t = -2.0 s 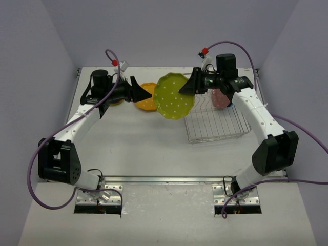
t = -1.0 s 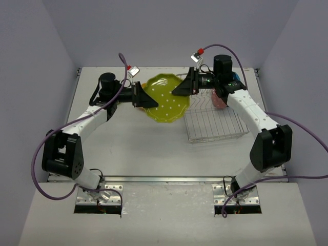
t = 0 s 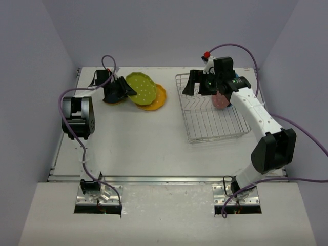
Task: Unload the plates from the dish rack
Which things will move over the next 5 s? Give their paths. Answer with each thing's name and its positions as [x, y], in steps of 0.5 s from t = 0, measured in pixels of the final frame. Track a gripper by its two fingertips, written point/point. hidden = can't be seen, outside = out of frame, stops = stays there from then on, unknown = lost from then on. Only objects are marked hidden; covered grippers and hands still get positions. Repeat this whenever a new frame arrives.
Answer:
green dotted plate: [140, 89] [150, 91] [150, 92] stops
pink dotted plate: [223, 90] [223, 90] [223, 90] [223, 90] [223, 90] [223, 90] [224, 90] [229, 89] [234, 89] stops
blue dotted plate: [230, 89] [230, 89] [230, 89] [230, 89] [230, 89] [230, 89] [231, 89] [235, 88] [240, 88] stops
wire dish rack: [213, 107] [213, 107] [213, 107] [213, 107] [213, 107] [213, 107] [214, 106] [217, 104] [221, 102] stops
robot's left gripper: [136, 94]/[137, 93] [143, 96]/[145, 95] [139, 99]/[145, 97] [137, 99]/[147, 99] [132, 100]/[145, 101] [131, 87]/[145, 89] [129, 90]/[144, 92] [129, 89]/[144, 91] [129, 90]/[145, 92] [127, 85]/[143, 88] [126, 87]/[143, 89]
robot's right gripper: [184, 92]/[198, 92] [183, 94]/[198, 95] [182, 95]/[197, 96] [184, 92]/[199, 93] [185, 93]/[201, 93] [179, 96]/[193, 94] [179, 93]/[185, 92] [187, 86]/[192, 86] [183, 73]/[198, 74] [230, 76]/[242, 76] [237, 87]/[248, 88]

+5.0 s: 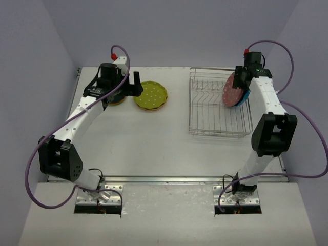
pink dotted plate: [234, 89] [234, 89] [234, 89] [234, 89] [234, 89] [233, 88] [232, 88] [232, 88] [233, 86] [234, 82] [226, 78]
robot's right gripper: [237, 87]/[248, 88] [240, 86]/[250, 88] [239, 77]/[253, 80] [236, 72]/[249, 74] [234, 76]/[247, 78] [230, 80]/[242, 82] [234, 88]/[238, 88] [234, 88]/[237, 88] [235, 86]/[238, 86] [235, 79]/[238, 78] [231, 72]/[234, 70]

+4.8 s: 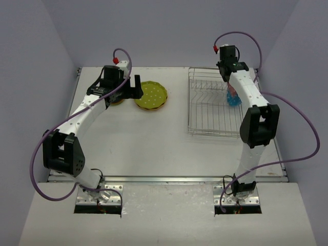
pink dotted plate: [231, 80] [219, 74] [200, 75] [178, 89] [170, 95] [162, 95] [149, 88] [144, 87] [148, 91] [149, 92] [150, 93]
robot's left gripper: [126, 91]/[142, 93] [124, 91]/[141, 92] [129, 88]/[139, 90] [152, 100]/[158, 102] [157, 99]/[159, 100] [158, 102]/[158, 102] [137, 90]/[138, 89] [135, 91]/[137, 90] [140, 95]/[142, 94] [133, 94]/[144, 91] [132, 88]/[147, 89]
robot's right gripper: [231, 77]/[234, 75] [234, 65]/[237, 64] [205, 72]/[209, 72] [185, 88]/[186, 88] [172, 96]/[173, 96] [170, 94]/[175, 95] [185, 85]/[197, 88] [193, 86]/[206, 88] [193, 90]/[206, 91] [193, 91]/[206, 92] [203, 89]/[219, 90]

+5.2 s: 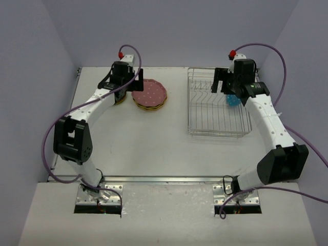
blue dotted plate: [238, 88] [238, 88] [238, 88] [237, 88] [237, 88] [237, 88] [235, 85] [235, 77] [238, 66] [204, 80] [179, 94]
robot's left gripper: [126, 83]/[142, 85] [122, 79]/[139, 82] [123, 79]/[140, 83] [123, 79]/[140, 83] [123, 79]/[140, 83] [123, 79]/[140, 83] [122, 81]/[140, 85] [122, 82]/[140, 85] [122, 81]/[139, 83] [138, 85]/[149, 88] [152, 98]/[159, 101]
robot's right gripper: [214, 87]/[231, 88] [241, 77]/[259, 81] [235, 80]/[250, 84] [235, 82]/[244, 85] [242, 85]/[245, 85] [242, 85]/[246, 85] [238, 81]/[242, 80] [239, 69]/[242, 68] [243, 59]/[247, 58] [216, 67]/[219, 67] [190, 87]/[191, 87]

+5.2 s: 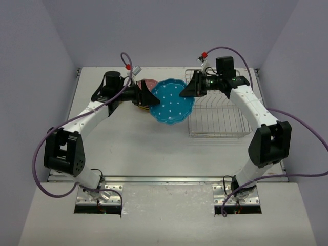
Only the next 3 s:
blue dotted plate: [172, 101] [168, 102] [159, 95] [148, 88] [145, 89] [148, 90] [149, 91]
robot's left gripper: [155, 100]/[160, 102] [157, 105]/[157, 105] [143, 99]/[144, 99] [133, 88]/[134, 87] [135, 92]/[136, 91] [137, 92]/[140, 90] [118, 76]/[133, 75]
robot's right gripper: [181, 94]/[182, 95] [179, 95]/[180, 95] [175, 90]/[182, 92] [181, 88]/[192, 90] [185, 86]/[196, 87] [185, 86]/[196, 87] [192, 86]/[207, 86]

